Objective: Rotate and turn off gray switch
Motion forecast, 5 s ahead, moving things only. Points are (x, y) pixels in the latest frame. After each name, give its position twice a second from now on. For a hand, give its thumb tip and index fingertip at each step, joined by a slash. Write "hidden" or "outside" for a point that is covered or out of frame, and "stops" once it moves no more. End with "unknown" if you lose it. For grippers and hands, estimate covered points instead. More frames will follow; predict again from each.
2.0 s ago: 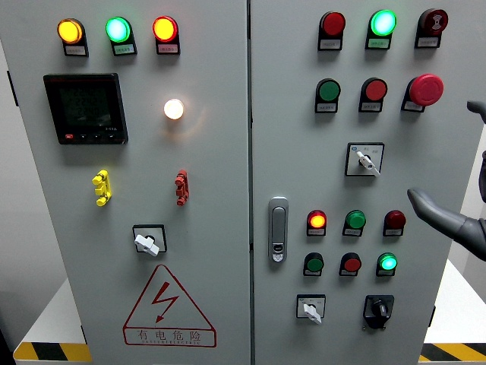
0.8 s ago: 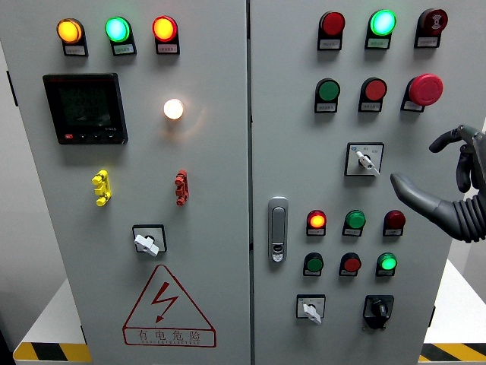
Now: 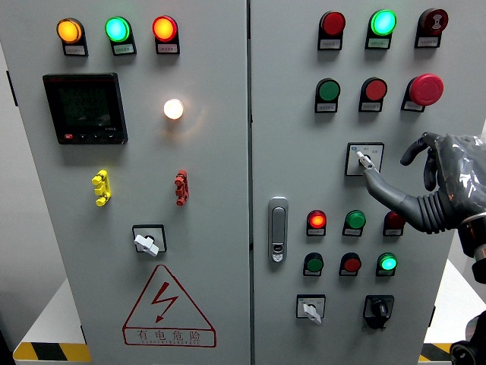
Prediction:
right robot hand: (367, 170)/(403, 163) (355, 174)/(391, 167) (350, 176)/(387, 171) (347, 172)/(384, 166) (343, 173)/(380, 168) (339, 176)/(377, 170) (339, 176)/(377, 170) (338, 175)/(376, 169) (338, 172)/(375, 170) (342, 169)/(374, 170) (346, 167)/(373, 170)

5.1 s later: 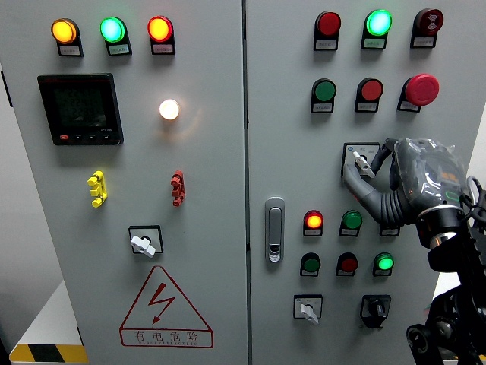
right robot hand: (347, 166)/(373, 170) (351, 164)/(374, 171) (352, 163)/(374, 171) (352, 162)/(374, 170) (353, 161)/(374, 170) (352, 161)/(372, 170) (353, 161)/(373, 170) (355, 160)/(374, 171) (360, 158)/(374, 174) (364, 156)/(378, 179) (378, 155)/(386, 169)

